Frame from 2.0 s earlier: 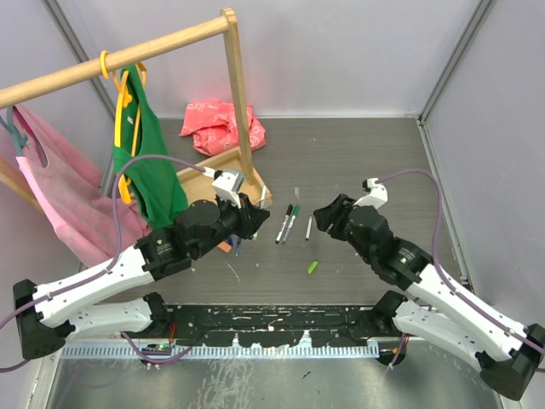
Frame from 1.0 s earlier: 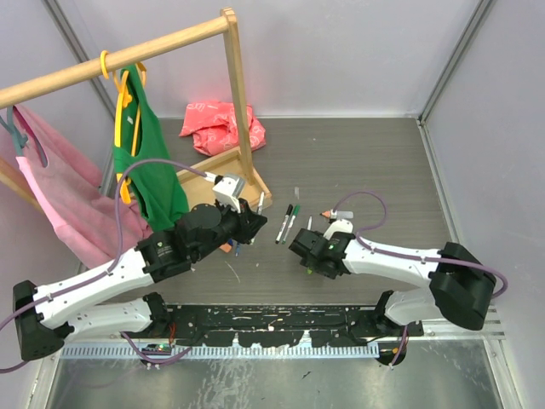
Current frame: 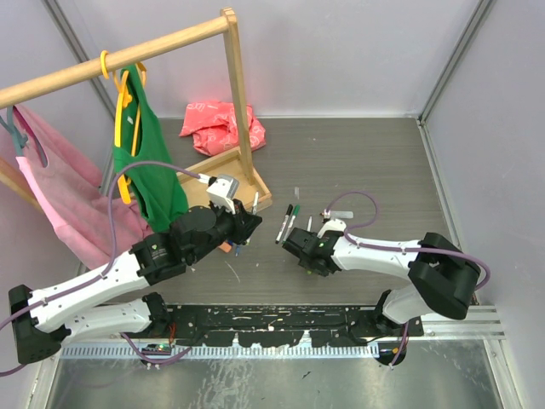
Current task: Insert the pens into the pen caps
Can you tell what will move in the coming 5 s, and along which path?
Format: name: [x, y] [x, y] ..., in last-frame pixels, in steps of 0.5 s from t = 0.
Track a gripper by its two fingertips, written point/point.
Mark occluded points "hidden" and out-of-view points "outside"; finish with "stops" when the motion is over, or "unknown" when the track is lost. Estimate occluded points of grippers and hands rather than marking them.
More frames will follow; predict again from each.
lime green pen cap: [313, 267] [312, 267] hidden [315, 194] [303, 180] [294, 179] [288, 183] stops
white pen with lime end: [252, 218] [252, 218] [255, 219] [261, 220] [271, 224] [275, 224] [275, 223] stops
robot's left gripper: [258, 216]/[260, 217] [257, 216]/[260, 217] [260, 218]/[263, 219] [267, 217]/[269, 219] [280, 224]/[281, 226] [284, 225]/[286, 227] [284, 222]/[286, 225] [284, 221]/[286, 224] [284, 221]/[285, 223] stops
robot's right gripper: [308, 263]/[318, 267] [313, 262]/[316, 263] [319, 228]/[322, 229] [314, 189]/[317, 189] [301, 173]/[304, 172] [292, 175]/[294, 173] [288, 178]/[290, 177] stops

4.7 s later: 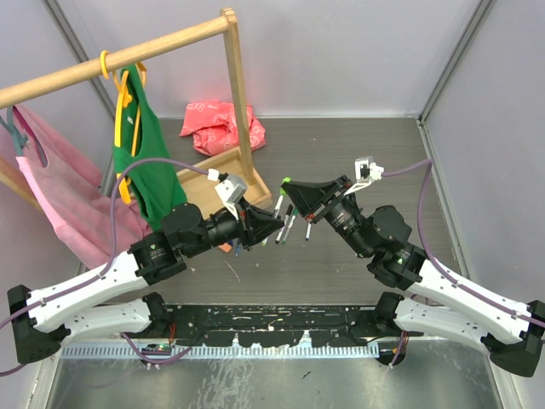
lime green pen cap: [284, 187] [286, 184] [287, 183] [284, 183] [283, 183] [284, 183] [283, 185] [280, 189] [277, 192] [273, 186] [275, 186]
robot's left gripper: [281, 218]/[283, 220] [281, 218]/[283, 220] [281, 218]/[283, 220] [282, 219]/[284, 221] [282, 219]/[284, 221] [282, 218]/[283, 221] [281, 218]/[283, 220] [280, 217]/[282, 219] [278, 213]/[280, 215] [276, 204]/[278, 206] [277, 208]/[279, 210]
robot's right gripper: [284, 183]/[286, 182] [288, 179]/[290, 178] [287, 179]/[289, 178] [284, 178]/[286, 177] [284, 179]/[285, 178] [285, 178]/[287, 177] [284, 180]/[285, 179] [280, 185]/[282, 185] [276, 190]/[278, 189] [272, 200]/[278, 196] [290, 181]/[302, 174]

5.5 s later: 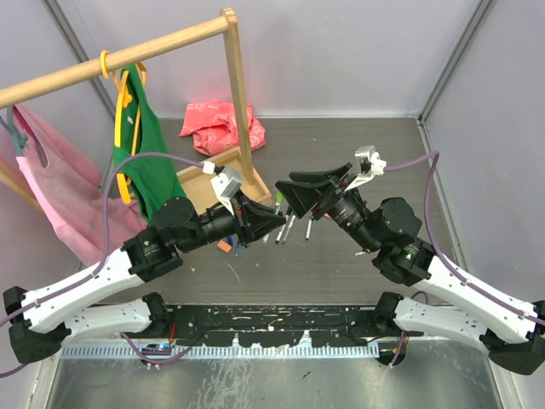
lime green pen cap: [280, 194] [286, 197] [288, 199] [288, 201] [289, 202] [287, 204] [287, 202] [288, 193] [279, 168] stops
white pen with lime end: [272, 218] [277, 220] [278, 222] [276, 223] [275, 225] [273, 226] [272, 224] [275, 215] [271, 193] stops
robot's left gripper: [284, 216]/[285, 218] [289, 220]/[290, 222] [288, 218]/[289, 221] [286, 213]/[287, 215] [286, 217]/[287, 220] [284, 221]/[285, 224] [283, 219]/[284, 222] [288, 213]/[289, 216] [282, 189]/[284, 192] [279, 186]/[281, 189] [282, 191]/[284, 194]
robot's right gripper: [278, 181]/[290, 173] [277, 183]/[283, 178] [278, 181]/[280, 179] [275, 178]/[278, 176] [275, 186]/[277, 184] [273, 192]/[275, 190] [274, 188]/[276, 186] [278, 180]/[281, 178] [275, 198]/[285, 187] [285, 203]/[295, 191] [272, 206]/[282, 194]

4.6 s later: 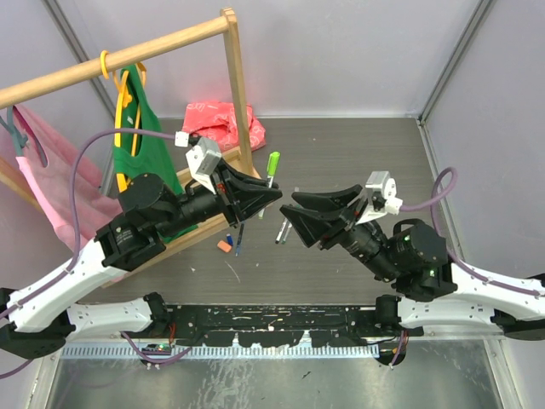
lime green pen cap: [272, 164] [276, 169] [280, 175] [286, 180] [291, 181] [304, 177] [301, 176] [301, 172] [300, 170] [298, 166] [299, 164]
white pen with lime end: [267, 190] [269, 195] [272, 200] [276, 204] [281, 206] [293, 202] [293, 201] [291, 198] [293, 196] [296, 191] [297, 193]
robot's left gripper: [280, 187]/[281, 190] [283, 193]/[285, 196] [287, 201]/[288, 204] [291, 205]/[292, 208] [292, 204]/[295, 213] [291, 209]/[294, 220] [293, 215]/[293, 217] [293, 213]/[293, 214] [281, 204]/[288, 219] [258, 207]/[271, 219] [240, 208]/[258, 217]
robot's right gripper: [278, 206]/[288, 194] [275, 203]/[285, 190] [277, 194]/[287, 184] [275, 194]/[284, 185] [275, 191]/[278, 188] [289, 186]/[292, 183] [287, 187]/[291, 184] [281, 195]/[288, 189] [286, 193]/[289, 191] [294, 181]/[298, 181] [296, 189]/[299, 189]

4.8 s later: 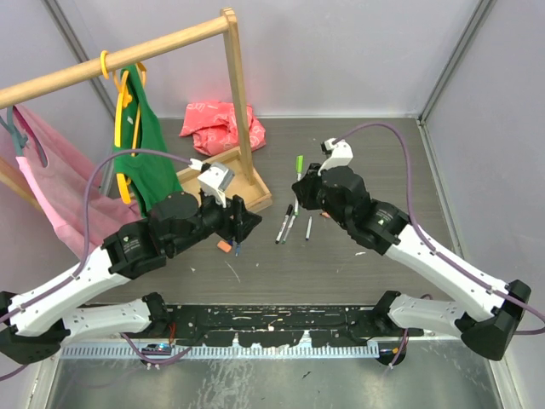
lime green pen cap: [299, 164] hidden hidden hidden hidden hidden hidden hidden hidden [304, 212] [304, 212]
white pen with lime end: [297, 188] [298, 202] [299, 215] [301, 223] [302, 226] [300, 227] stops
robot's left gripper: [245, 206]/[261, 216] [237, 213]/[255, 222] [233, 215]/[251, 224] [237, 218]/[255, 227] [240, 218]/[257, 228] [240, 217]/[257, 227] [240, 217]/[257, 227] [241, 218]/[258, 228] [241, 217]/[259, 227] [251, 216]/[268, 226] [251, 217]/[269, 224]
robot's right gripper: [295, 186]/[298, 186] [297, 203]/[300, 203] [302, 211]/[305, 212] [303, 219]/[306, 220] [303, 222]/[305, 223] [299, 224]/[301, 225] [299, 225]/[302, 226] [297, 225]/[303, 228] [298, 216]/[305, 219] [307, 219]/[316, 220] [318, 220]/[328, 221]

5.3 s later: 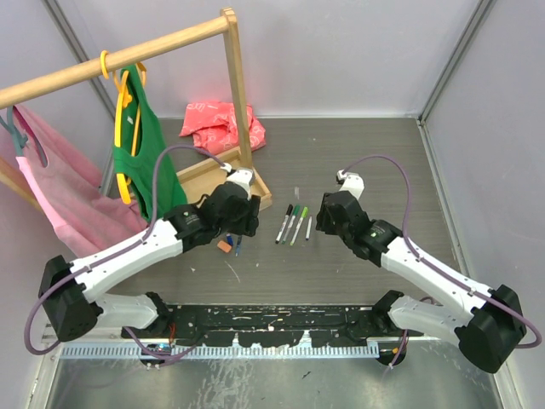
blue pen: [240, 238] [240, 238] [240, 238] [240, 238] [241, 238] [244, 237] [251, 227] [257, 211] [262, 202] [266, 200] [267, 202]
robot's left gripper: [239, 217]/[257, 222] [237, 228]/[250, 229] [237, 233]/[248, 234] [237, 236]/[247, 237] [239, 236]/[245, 237] [243, 238]/[245, 239] [253, 220]/[255, 221] [258, 205]/[261, 206] [262, 197]/[264, 197] [267, 197]/[268, 198] [268, 200]/[270, 200]
robot's right gripper: [319, 217]/[330, 218] [320, 221]/[331, 222] [320, 222]/[331, 223] [319, 222]/[330, 223] [319, 223]/[329, 224] [318, 222]/[329, 223] [313, 218]/[325, 219] [294, 213]/[309, 213] [265, 221]/[276, 219] [260, 215]/[266, 214] [262, 215]/[264, 214]

